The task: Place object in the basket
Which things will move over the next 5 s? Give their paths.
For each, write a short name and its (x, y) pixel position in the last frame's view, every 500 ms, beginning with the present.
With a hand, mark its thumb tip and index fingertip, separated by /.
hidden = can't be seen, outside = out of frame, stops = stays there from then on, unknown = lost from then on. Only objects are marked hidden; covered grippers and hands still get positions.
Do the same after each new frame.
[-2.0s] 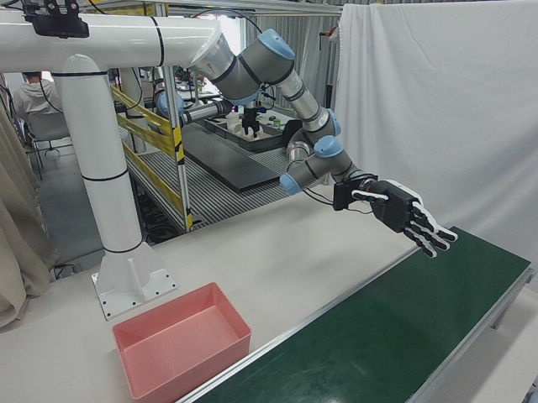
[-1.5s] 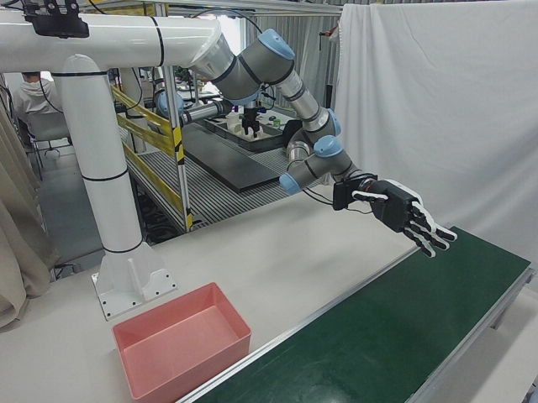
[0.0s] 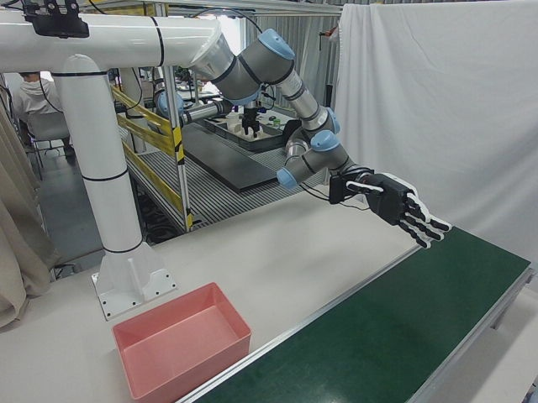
five-fingered robot hand: (347, 185)/(451, 228) (348, 185)/(449, 227) (352, 193)/(453, 235) (358, 203)/(461, 247) (363, 212)/(467, 257) (362, 215)/(468, 261) (361, 219)/(470, 265) (360, 223)/(471, 268) (359, 227)/(473, 269) (357, 231)/(474, 270) (361, 236)/(476, 273)

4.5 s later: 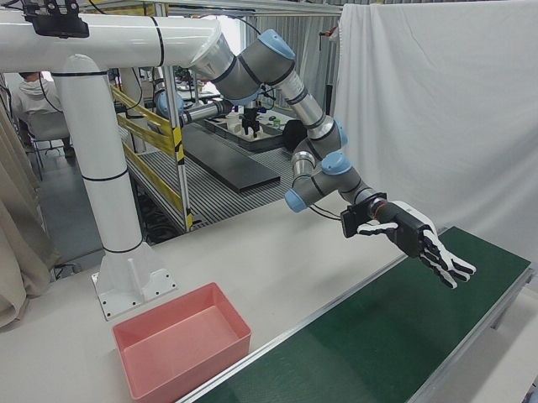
clear plastic bottle with red cap: hidden hidden hidden hidden hidden (233, 400) (252, 398) (270, 392) (287, 385) (302, 377) (312, 366)
five-fingered robot hand: (357, 232)/(474, 270) (361, 236)/(477, 274) (366, 240)/(479, 277) (355, 252)/(470, 294) (345, 264)/(461, 311) (336, 273)/(453, 322) (327, 279)/(445, 329) (305, 289)/(421, 348) (289, 300)/(406, 370) (281, 313)/(401, 392) (285, 326)/(378, 384)

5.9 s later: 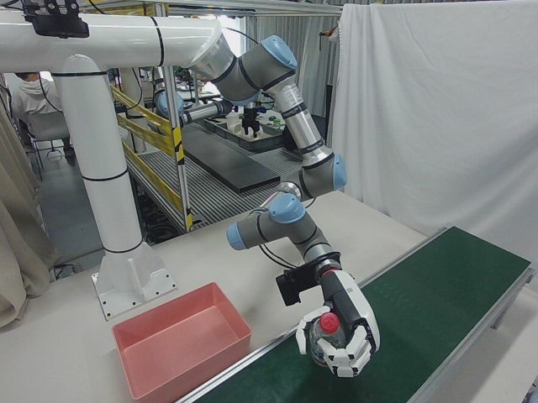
clear plastic bottle with red cap: (326, 343) (316, 299) (292, 268) (255, 251) (241, 269) (228, 289) (215, 308) (185, 325) (178, 329) (173, 333) (168, 337)
five-fingered robot hand: (303, 351)/(320, 343) (295, 304)/(309, 296) (273, 269)/(282, 263) (235, 247)/(241, 244) (215, 233)/(224, 251) (195, 219)/(207, 258) (176, 205)/(191, 265) (172, 209)/(188, 264) (175, 211)/(190, 260) (178, 212)/(192, 256) (181, 214)/(193, 251)

